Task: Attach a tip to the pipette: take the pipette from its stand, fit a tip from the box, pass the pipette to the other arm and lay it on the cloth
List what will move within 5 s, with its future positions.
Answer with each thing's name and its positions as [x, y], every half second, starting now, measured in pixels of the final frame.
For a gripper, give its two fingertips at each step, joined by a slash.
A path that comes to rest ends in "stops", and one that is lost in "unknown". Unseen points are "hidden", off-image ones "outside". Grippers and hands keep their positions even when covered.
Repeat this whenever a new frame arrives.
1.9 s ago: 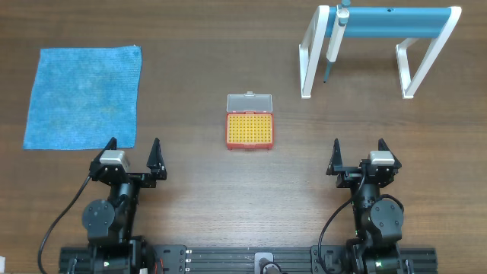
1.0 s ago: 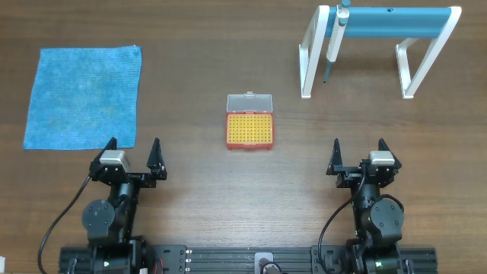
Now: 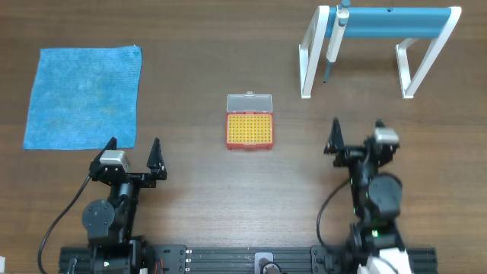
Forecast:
white and blue pipette: [336, 39] [336, 39] [336, 39] [336, 39] [337, 39] [346, 39] [348, 37] [326, 55] [248, 91] stops
robot's right gripper: [336, 117]/[375, 118] [324, 62]/[365, 59] [331, 47]/[373, 47] [326, 45]/[367, 44] [327, 43]/[367, 42] [343, 43]/[346, 43] [344, 39]/[348, 39] [316, 58]/[319, 57] [243, 95]/[245, 92] [240, 100]/[242, 98] [244, 98]/[247, 96]

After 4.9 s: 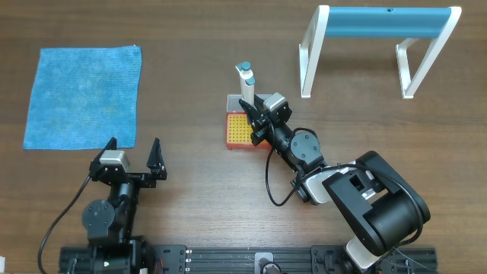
robot's right gripper: [244, 98]/[247, 96] [240, 102]/[242, 100] [238, 99]/[240, 97] [238, 100]/[240, 98] [238, 100]/[240, 98] [237, 100]/[240, 98] [238, 101]/[240, 99] stops

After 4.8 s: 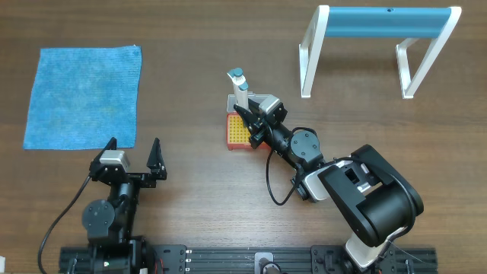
white and blue pipette: [242, 97] [239, 84] [238, 77] [244, 88] [245, 94] [239, 101] [231, 108] [228, 105] [225, 105] [222, 107] [220, 100]
yellow pipette tip: [245, 127] [240, 117] [236, 110] hidden [249, 159] [241, 168] [238, 177] [236, 175] [234, 176] [230, 179] [235, 169]
robot's left gripper: [116, 139]/[156, 139] [116, 139]/[156, 139] [116, 139]/[156, 139] [116, 139]/[156, 139] [116, 139]/[156, 139] [150, 144]/[159, 138] [154, 135]/[150, 130] [191, 78]/[190, 65] [239, 80]/[237, 85] [235, 92]/[235, 93] [235, 82]/[235, 82]
robot's right gripper: [238, 104]/[241, 102] [237, 102]/[240, 100] [231, 78]/[233, 75] [242, 101]/[245, 99] [243, 103]/[245, 102] [231, 115]/[233, 114] [225, 123]/[227, 122] [223, 118]/[225, 117] [220, 124]/[222, 123] [217, 123]/[218, 122] [213, 126]/[227, 117]

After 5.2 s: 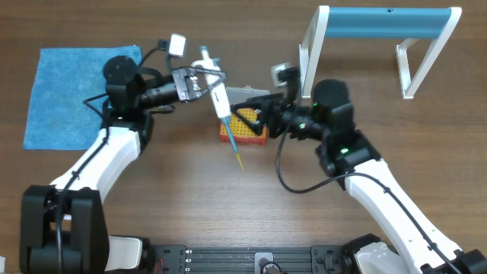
white and blue pipette: [218, 96] [160, 93] [101, 90] [56, 89] [68, 96] [76, 101] [79, 102] stops
yellow pipette tip: [240, 161] [184, 155] [128, 148] [84, 143] hidden hidden hidden hidden [83, 154] hidden hidden
robot's left gripper: [225, 73]/[226, 72] [141, 66]/[142, 63] [62, 48]/[66, 43] [40, 65]/[47, 62] [72, 81]/[79, 81] [82, 87]/[89, 87] [77, 87]/[99, 87] [43, 43]/[83, 39] outside [84, 118]/[136, 113] [100, 171]/[146, 162]
robot's right gripper: [231, 108]/[246, 102] [248, 102]/[260, 97] [249, 98]/[262, 95] [251, 93]/[265, 92] [244, 93]/[259, 94] [245, 92]/[260, 93] [245, 92]/[260, 94] [249, 86]/[266, 88] [292, 100]/[317, 99] [327, 150]/[358, 143] [357, 159]/[389, 162]

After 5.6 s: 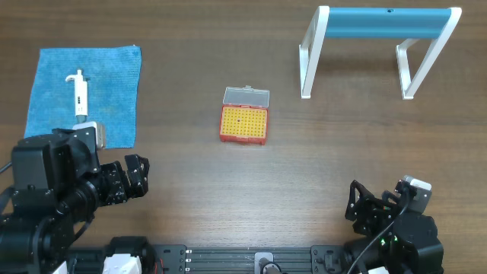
robot's left gripper: [101, 171]/[147, 162] [93, 151]/[140, 144] [70, 119]/[122, 119] [114, 141]/[153, 138] stops
robot's right gripper: [354, 183]/[382, 192] [354, 183]/[382, 192] [354, 183]/[382, 192] [354, 183]/[382, 192] [354, 183]/[382, 193] [354, 185]/[382, 194] [365, 129]/[401, 131] [339, 143]/[371, 138] stops

